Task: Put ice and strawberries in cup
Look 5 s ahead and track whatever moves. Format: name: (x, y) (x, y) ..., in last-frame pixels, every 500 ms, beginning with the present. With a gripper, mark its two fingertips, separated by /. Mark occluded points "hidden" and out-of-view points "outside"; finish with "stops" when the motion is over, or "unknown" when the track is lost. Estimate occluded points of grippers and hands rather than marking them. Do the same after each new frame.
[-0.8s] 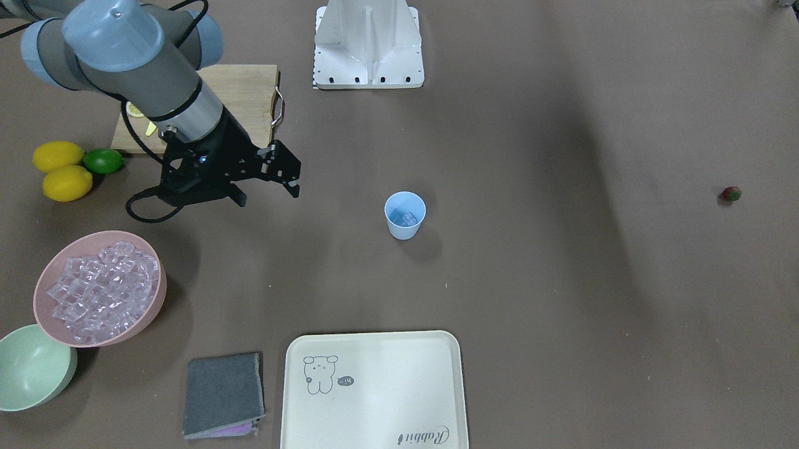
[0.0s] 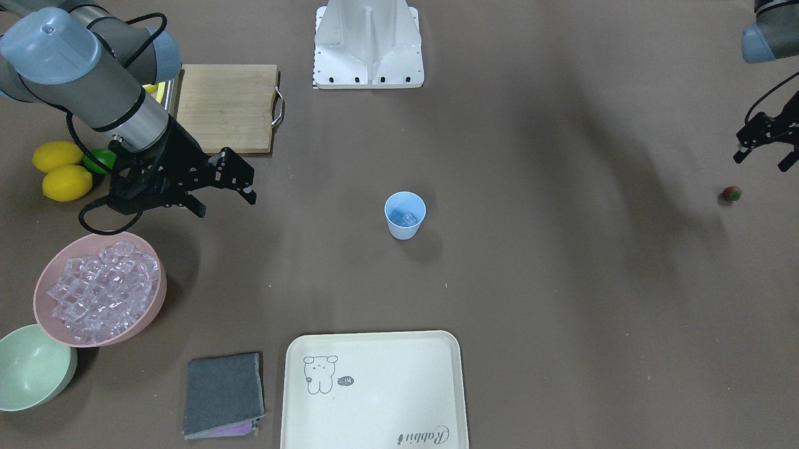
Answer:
red strawberry with green top: (730, 195) (730, 195) (730, 195) (730, 195) (730, 195) (728, 194) (709, 201) (683, 212) (626, 218) (442, 203) (417, 206)
robot's left gripper: (779, 170)/(738, 162) (772, 185)/(731, 178) (763, 195)/(722, 188) (752, 197)/(712, 189) (746, 197)/(710, 189) (738, 197)/(716, 192) (742, 205)/(728, 202) (768, 236)/(753, 232) (620, 224)/(607, 220) (444, 208)/(428, 206) (401, 209)/(386, 208)
robot's right gripper: (253, 202)/(206, 213) (255, 201)/(208, 213) (256, 202)/(209, 214) (256, 203)/(209, 215) (255, 203)/(208, 215) (254, 205)/(207, 217) (252, 208)/(205, 219) (249, 209)/(203, 220) (239, 216)/(192, 225) (226, 226)/(179, 233) (224, 230)/(176, 237)

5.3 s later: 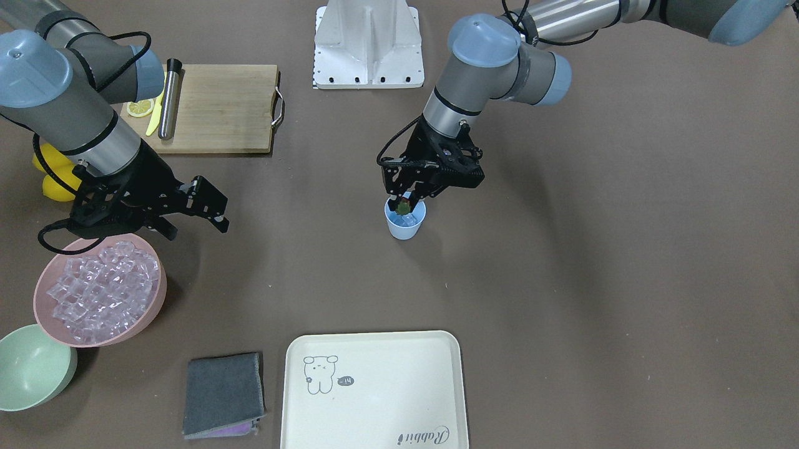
robot's left gripper: (407, 211)/(392, 210) (414, 210)/(395, 209) (438, 208)/(394, 202) (575, 239)/(522, 223) (741, 243)/(681, 235) outside outside outside outside stops
robot's right gripper: (224, 229)/(177, 236) (223, 230)/(176, 236) (210, 234)/(161, 240) (118, 238)/(66, 247) outside outside outside outside outside outside outside

